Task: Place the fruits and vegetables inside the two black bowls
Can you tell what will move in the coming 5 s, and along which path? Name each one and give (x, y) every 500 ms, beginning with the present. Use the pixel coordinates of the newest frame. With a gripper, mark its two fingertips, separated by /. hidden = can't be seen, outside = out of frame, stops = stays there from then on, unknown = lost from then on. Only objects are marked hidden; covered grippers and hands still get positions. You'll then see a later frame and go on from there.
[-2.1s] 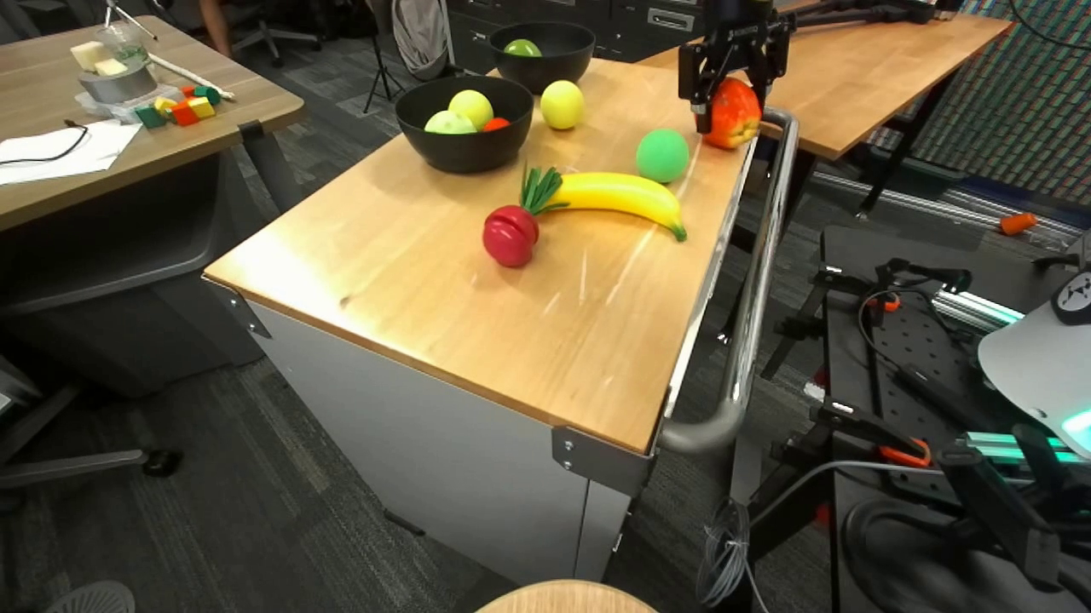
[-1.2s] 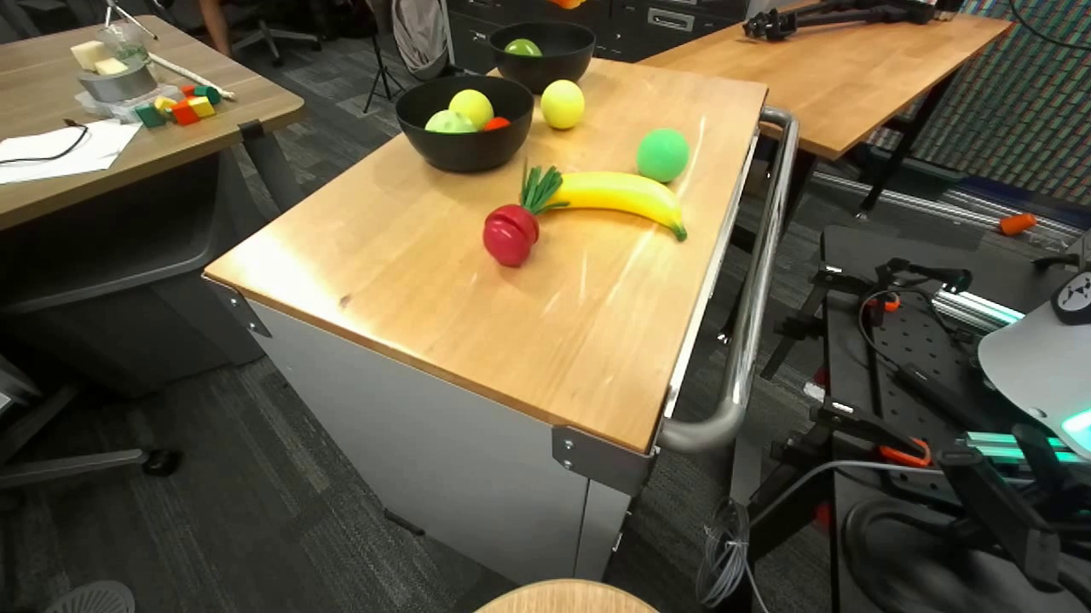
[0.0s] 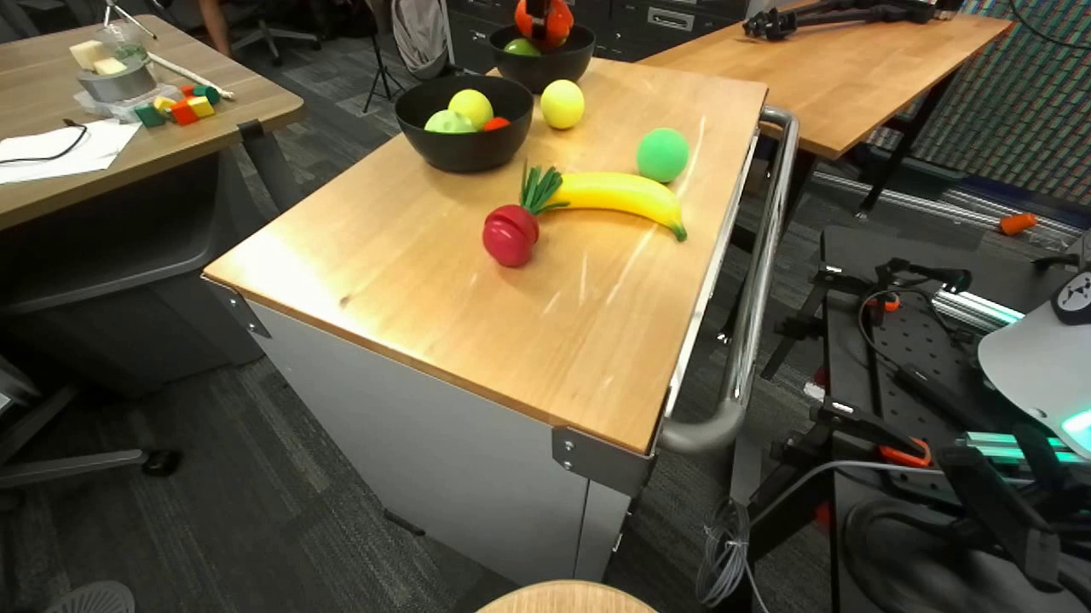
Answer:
red-orange bell pepper: (544, 20) (557, 36) (559, 36) (561, 37) (561, 37) (561, 37) (561, 37) hidden hidden hidden (561, 37)
yellow apple: (563, 106) (563, 106) (563, 106) (563, 106) (563, 106) (563, 106) (562, 106) (561, 106) (559, 104) (556, 96) (531, 55)
gripper: (553, 13)/(541, 40) (555, 2)/(536, 22) outside (572, 33)/(540, 34) (571, 72)/(533, 83) (582, 70)/(545, 86) (598, 72)/(561, 89) (597, 85)/(560, 102) (593, 86)/(556, 103) (576, 101)/(554, 111) (542, 49)/(525, 59)

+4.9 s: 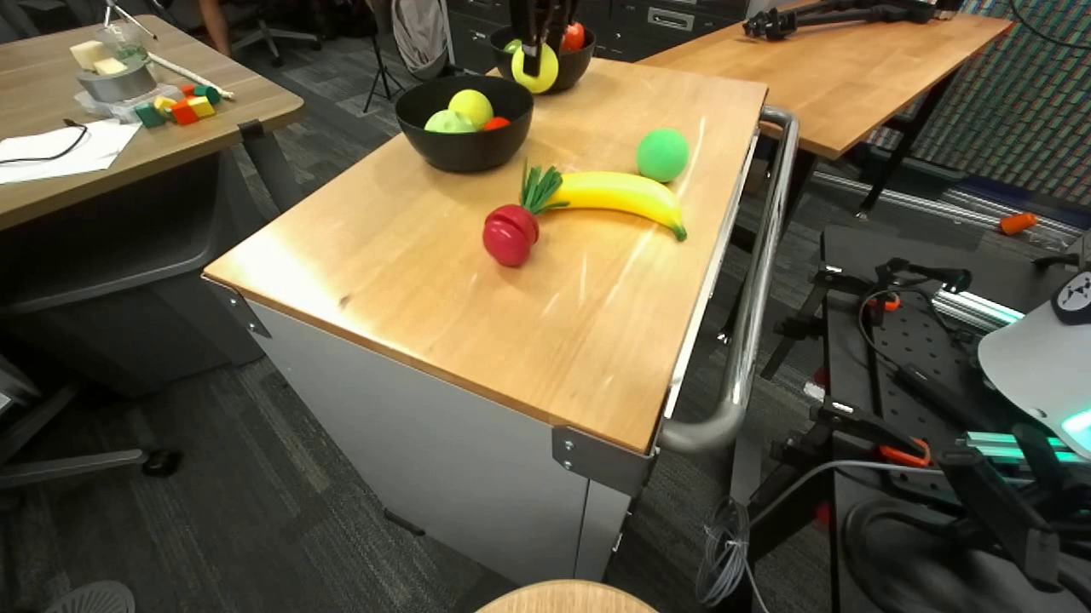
yellow apple: (535, 68) (526, 12) (545, 27) (544, 32) (551, 38) (558, 43) stops
round bright green fruit: (663, 155) (663, 155) (663, 155) (663, 155) (663, 155) (663, 155) (663, 155) (663, 155) (663, 155) (663, 155) (647, 130)
gripper: (549, 64)/(532, 74) outside/(531, 13) (557, 25)/(548, 43) (553, 14)/(540, 42) outside (605, 33)/(583, 56) (661, 73)/(641, 98) (654, 115)/(636, 143) (650, 130)/(632, 158) (665, 141)/(648, 169) (659, 148)/(649, 166)

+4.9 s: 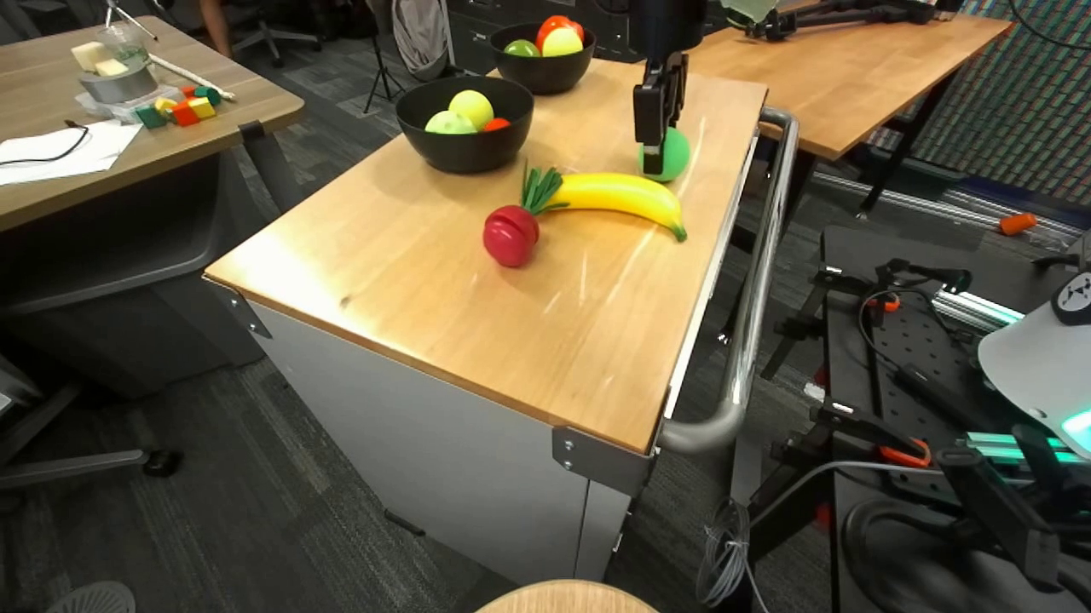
round bright green fruit: (663, 155) (596, 78) (508, 68) (484, 85) (494, 93) stops
gripper: (664, 154)/(654, 173) (590, 47)/(576, 61) (497, 51)/(480, 64) (474, 51)/(454, 69) outside outside (575, 10)/(575, 42) (584, 57)/(589, 89) (594, 125)/(604, 158) (598, 156)/(608, 188) (599, 162)/(611, 195)

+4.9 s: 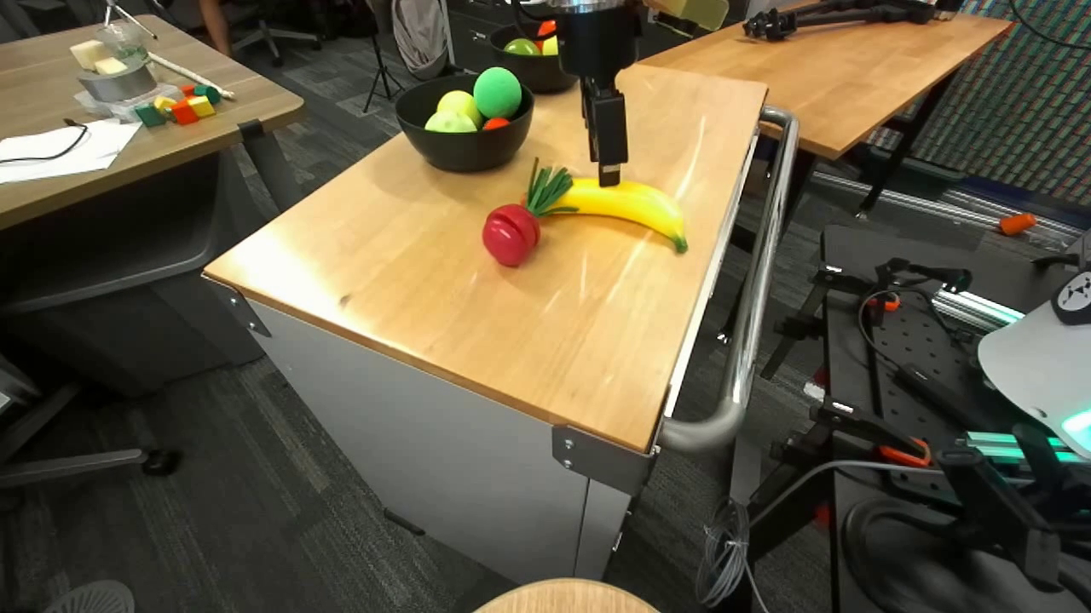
yellow banana: (614, 203) (612, 205) (612, 206) (612, 206) (617, 205) (587, 158) (507, 46) (466, 7) (454, 25) (445, 54) (438, 83)
gripper: (599, 163)/(611, 195) (598, 151)/(610, 184) (604, 158)/(621, 191) (610, 175)/(627, 209) (613, 200)/(623, 223) (585, 160)/(590, 177) outside (467, 0)/(475, 13) (463, 37)/(469, 43) (449, 62)/(454, 69) (445, 83)/(449, 92)

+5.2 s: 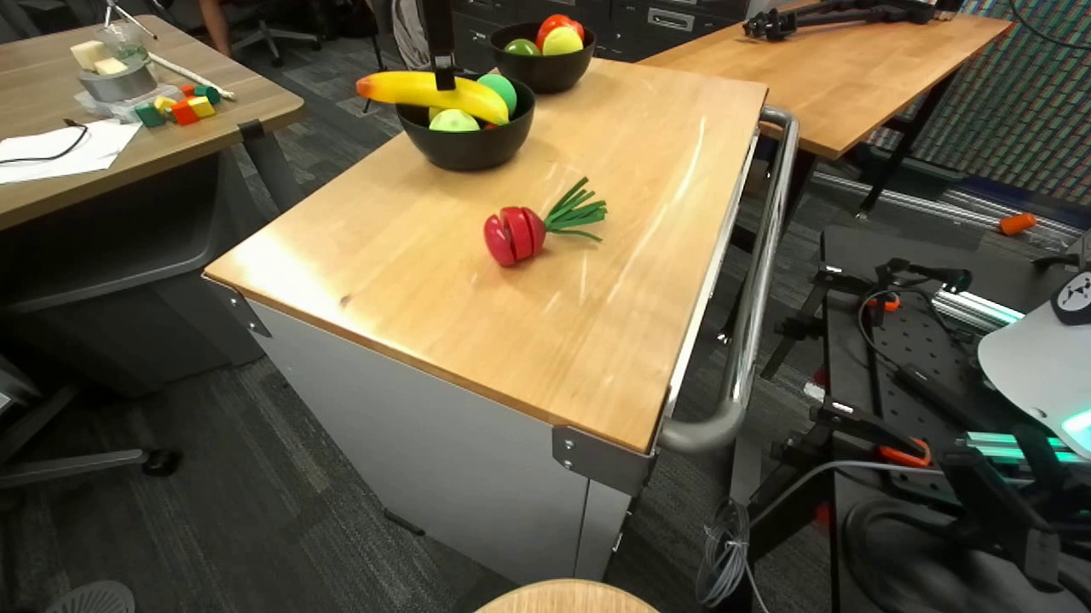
red radish with green leaves: (537, 226) (537, 226) (537, 226) (537, 226) (537, 226) (537, 226) (537, 226) (537, 238) (538, 236) (523, 235) (479, 238)
gripper: (443, 77)/(449, 91) (422, 17)/(428, 41) outside outside outside/(451, 49) (530, 147)/(575, 208) (539, 177)/(586, 237) (528, 213)/(571, 269) (509, 218)/(547, 273) (448, 194)/(461, 225) (457, 162)/(458, 176)

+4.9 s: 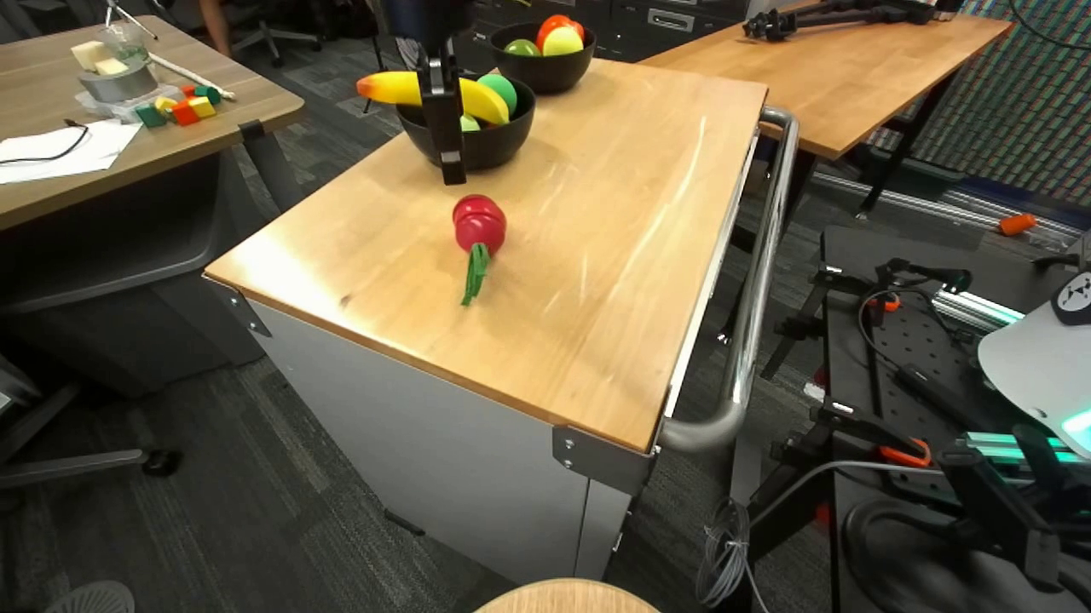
red radish with green leaves: (479, 238) (477, 238) (492, 238) (488, 237) (489, 238) (500, 242) (525, 224) (548, 235) (570, 260) (588, 217) (603, 149)
gripper: (456, 172)/(457, 183) (439, 114)/(423, 133) (439, 145)/(401, 172) (457, 154)/(419, 190) (474, 195)/(423, 238) (502, 200)/(446, 251) (518, 232)/(469, 282) (529, 243)/(484, 292) (554, 239)/(514, 289) (573, 248)/(549, 292) (575, 238)/(566, 261)

